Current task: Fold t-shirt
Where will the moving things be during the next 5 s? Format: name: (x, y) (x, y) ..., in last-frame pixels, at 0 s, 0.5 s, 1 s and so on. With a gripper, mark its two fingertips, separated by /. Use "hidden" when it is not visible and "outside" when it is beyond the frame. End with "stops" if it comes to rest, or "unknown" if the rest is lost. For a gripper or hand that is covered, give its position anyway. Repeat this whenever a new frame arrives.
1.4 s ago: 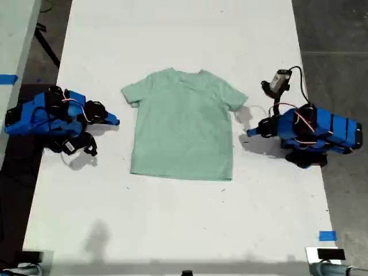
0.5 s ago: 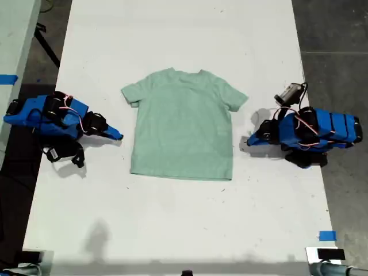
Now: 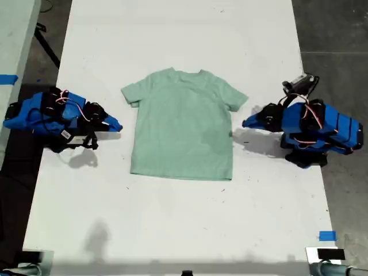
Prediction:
robot's left gripper: (120, 131)/(120, 131) (117, 104)/(117, 104) (116, 74)/(116, 74) (115, 71)/(127, 66) (119, 77)/(131, 73) (119, 78)/(131, 73) (120, 78)/(132, 74) (121, 79)/(133, 75) (121, 80)/(132, 76) (121, 80)/(133, 76) (126, 84)/(138, 81)
robot's right gripper: (244, 125)/(244, 125) (253, 100)/(253, 100) (258, 74)/(258, 74) (260, 78)/(247, 74) (257, 96)/(244, 93) (251, 102)/(242, 101) (255, 94)/(254, 93) (219, 85)/(219, 85) (201, 95)/(199, 95) (213, 78)/(203, 76) (230, 86)/(222, 85)

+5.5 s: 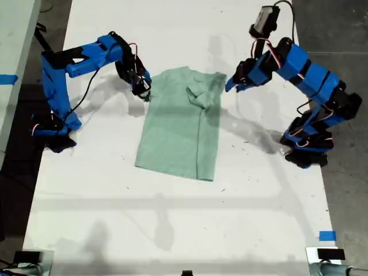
mint green t-shirt: (180, 122) (175, 120) stops
robot's left gripper: (137, 86)/(149, 84) (135, 83)/(135, 83) (140, 67)/(140, 67) (165, 67)/(165, 66) (181, 70)/(193, 69) (155, 68)/(168, 68) (125, 114)/(136, 117) (127, 133)/(137, 136) stops
robot's right gripper: (237, 90)/(230, 88) (242, 93)/(235, 91) (243, 95)/(238, 94) (248, 103)/(242, 101) (252, 108)/(247, 106) (249, 109)/(244, 107) (233, 131)/(229, 130) (215, 146)/(202, 147) (212, 154)/(203, 154) (199, 149)/(198, 150) (201, 150)/(192, 150)

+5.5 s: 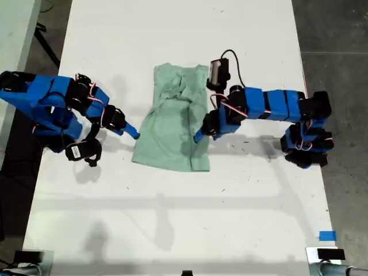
robot's left gripper: (124, 134)/(135, 138) (129, 149)/(140, 152) (130, 149)/(135, 150) (126, 143)/(127, 143) (132, 138)/(132, 138) (153, 151)/(153, 151) (165, 155)/(177, 162) (138, 132)/(150, 137) (112, 142)/(116, 142) (125, 158)/(138, 161) (137, 167)/(149, 171)
robot's right gripper: (213, 138)/(200, 138) (222, 136)/(208, 136) (222, 136)/(208, 137) (221, 137)/(208, 137) (221, 138)/(208, 138) (223, 138)/(210, 138) (226, 138)/(212, 138) (230, 138)/(217, 138) (243, 151)/(232, 150) (220, 159)/(205, 156) (204, 161)/(188, 161)

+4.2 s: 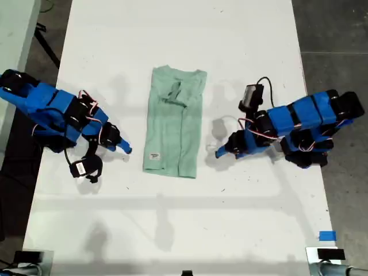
mint green t-shirt: (174, 122) (174, 122) (174, 122) (174, 122) (172, 127) (166, 143) (167, 126) (168, 115) (170, 110) (171, 107) (172, 107)
robot's left gripper: (117, 151)/(127, 153) (132, 162)/(144, 165) (139, 165)/(151, 170) (146, 164)/(155, 166) (147, 169)/(148, 169) (145, 188)/(146, 188) (161, 137)/(161, 137) (155, 93)/(155, 93) (154, 92)/(161, 93) (138, 72)/(154, 70) (113, 76)/(115, 76)
robot's right gripper: (236, 156)/(222, 154) (212, 160)/(196, 159) (203, 162)/(188, 162) (198, 165)/(191, 165) (197, 169)/(196, 169) (188, 182)/(188, 182) (180, 135)/(180, 135) (187, 99)/(187, 99) (189, 90)/(186, 89) (206, 80)/(197, 79) (233, 73)/(226, 71)

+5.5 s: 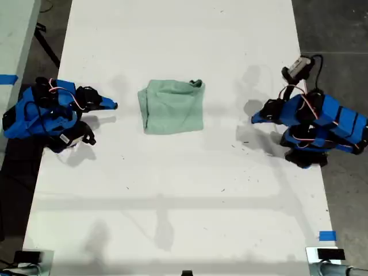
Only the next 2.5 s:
robot's left gripper: (115, 108)/(115, 108) (118, 117)/(118, 117) stops
robot's right gripper: (253, 119)/(253, 119) (217, 113)/(217, 113) (185, 118)/(185, 118) (191, 88)/(191, 88) (216, 62)/(216, 62) (247, 104)/(247, 104)

